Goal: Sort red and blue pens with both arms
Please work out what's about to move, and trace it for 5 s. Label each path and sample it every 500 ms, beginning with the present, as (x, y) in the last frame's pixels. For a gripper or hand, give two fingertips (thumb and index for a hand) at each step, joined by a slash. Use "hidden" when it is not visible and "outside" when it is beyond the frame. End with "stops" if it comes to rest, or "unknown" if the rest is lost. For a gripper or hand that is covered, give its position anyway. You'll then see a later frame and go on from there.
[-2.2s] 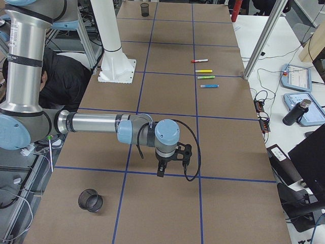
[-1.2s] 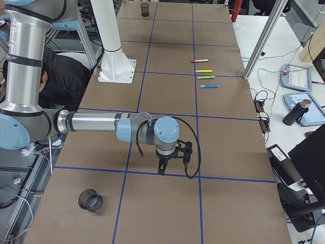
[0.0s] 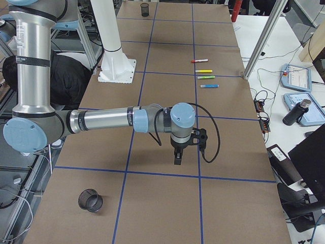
red and white marker pen: (200, 61) (200, 61) (200, 61) (200, 61) (200, 61) (200, 61) (200, 61) (200, 61) (200, 61) (200, 61) (203, 53)
robot's left gripper: outside outside (204, 2)/(202, 7) (208, 19)/(205, 26) (204, 39)/(204, 45) (198, 54)/(200, 60) (196, 57)/(199, 63) (196, 60)/(198, 65) (196, 62)/(197, 65) (197, 62)/(197, 64) (200, 57)/(200, 58)
robot's right gripper: (180, 143)/(179, 160) (191, 124)/(194, 139) (195, 111)/(199, 124) (197, 98)/(201, 109) (199, 93)/(203, 104) stops

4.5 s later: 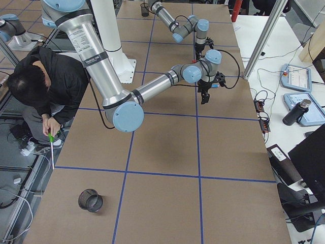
red and white marker pen: (200, 61) (204, 52) (207, 44) (206, 35) (204, 29) (204, 27) (204, 26) (204, 26) (204, 26) (204, 26) (203, 23)
green-handled reacher tool: (52, 149) (52, 149) (52, 149) (51, 148) (50, 147) (52, 145) (53, 143) stops
hand on the right: (48, 129)/(52, 136) (48, 129)/(52, 136) (48, 129)/(52, 136) (43, 123)/(45, 129) (40, 118)/(41, 125) outside outside outside outside outside outside
robot's left gripper: (197, 62)/(197, 63) (200, 57)/(200, 58) (205, 47)/(205, 48) (201, 35)/(201, 36) (200, 30)/(200, 31) stops
robot's right gripper: (199, 93)/(203, 104) (200, 91)/(204, 102) (209, 84)/(212, 94) (211, 77)/(214, 87) (209, 77)/(211, 86) (204, 80)/(205, 88) (203, 82)/(204, 89) (203, 84)/(204, 90) (203, 85)/(204, 90) (203, 86)/(204, 90) (204, 86)/(204, 87)

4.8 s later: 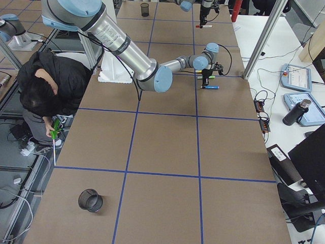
blue marker pen: (210, 87) (213, 87) (216, 87) (218, 100) (219, 125) (219, 148) (205, 159) (193, 169) (192, 170) (190, 172) (181, 177)
red and white marker pen: (204, 26) (203, 19) (203, 12) hidden hidden hidden hidden hidden hidden hidden (143, 4)
robot's left gripper: (200, 28)/(201, 29) (201, 26)/(201, 27) (199, 14)/(200, 15) outside/(195, 1) outside outside outside outside (141, 1)/(142, 2) (140, 3)/(142, 4) (140, 3)/(145, 4)
robot's right gripper: (203, 87)/(204, 89) (206, 82)/(207, 84) (209, 84)/(209, 86) (209, 103)/(210, 104) (211, 125)/(212, 127) (210, 149)/(212, 151) (196, 162)/(197, 164) (182, 167)/(183, 170) (181, 168)/(181, 171) (180, 170)/(181, 173) (175, 173)/(176, 177)

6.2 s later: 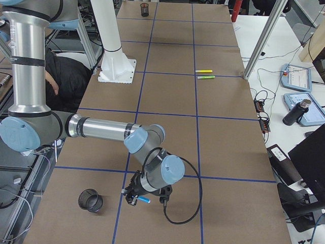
blue marker pen: (136, 197) hidden hidden hidden (71, 192) hidden hidden (89, 198) stops
green-handled reacher tool: (55, 141) (56, 141) (56, 140) (45, 148) (33, 158) (31, 168) (30, 169) (26, 167) (10, 156) stops
robot's right gripper: (124, 191)/(123, 195) (91, 190)/(89, 193) (72, 185)/(69, 189) (68, 185)/(65, 188) (69, 186)/(66, 189) (75, 188)/(64, 200) (107, 200)/(91, 220) (144, 197)/(136, 219) (181, 163)/(176, 183) (195, 147)/(191, 165) (191, 150)/(188, 167)

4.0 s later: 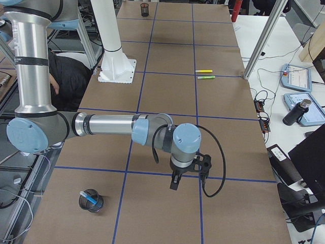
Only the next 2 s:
green-handled reacher tool: (10, 157) (10, 155) (11, 154) (24, 162) (36, 170)
robot's right gripper: (179, 165)/(174, 185) (194, 147)/(191, 165) (192, 149)/(188, 167) (188, 152)/(184, 170) (188, 152)/(184, 170)

